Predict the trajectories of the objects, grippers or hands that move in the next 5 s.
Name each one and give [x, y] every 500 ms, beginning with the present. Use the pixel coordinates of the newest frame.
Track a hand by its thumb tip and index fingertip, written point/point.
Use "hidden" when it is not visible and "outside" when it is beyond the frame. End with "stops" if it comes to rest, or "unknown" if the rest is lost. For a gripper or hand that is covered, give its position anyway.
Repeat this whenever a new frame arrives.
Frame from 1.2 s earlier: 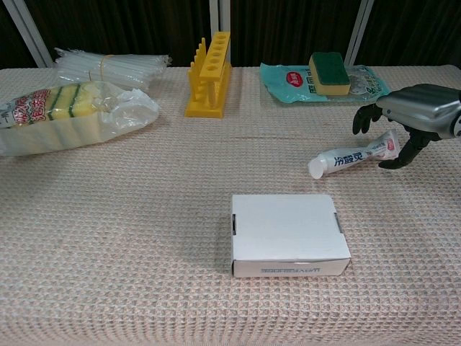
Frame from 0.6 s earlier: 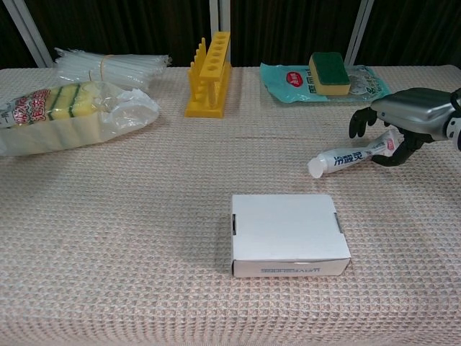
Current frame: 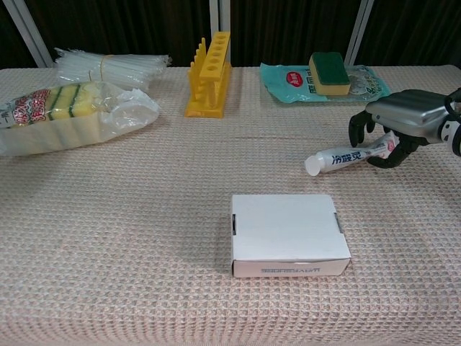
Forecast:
white toothpaste tube: [351, 156] [350, 157] [346, 150] [341, 140] [355, 70] [324, 46] [244, 72] [207, 79] [190, 79] [188, 76] [193, 75]
right robot hand: [369, 160]/[354, 144] [364, 162]/[356, 149] [360, 155]/[354, 142] [355, 145]/[350, 131] [361, 78]/[363, 57] [329, 61]/[335, 36] [255, 91]/[260, 69] [219, 97]/[224, 76] [202, 97]/[207, 75] [202, 93]/[205, 71] [207, 92]/[209, 71]

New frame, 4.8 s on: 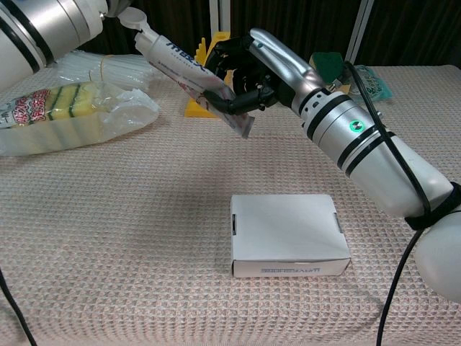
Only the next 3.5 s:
white toothpaste tube: [192, 76] [195, 74] [196, 69] [189, 66] [187, 66] [185, 67] [209, 68] [306, 92]
right robot hand: [206, 94]/[208, 73] [208, 89]/[212, 68] [209, 87]/[212, 66] [202, 86]/[207, 63] [199, 83]/[205, 61] [197, 83]/[204, 62] [219, 83]/[227, 62] [312, 102]/[317, 81]

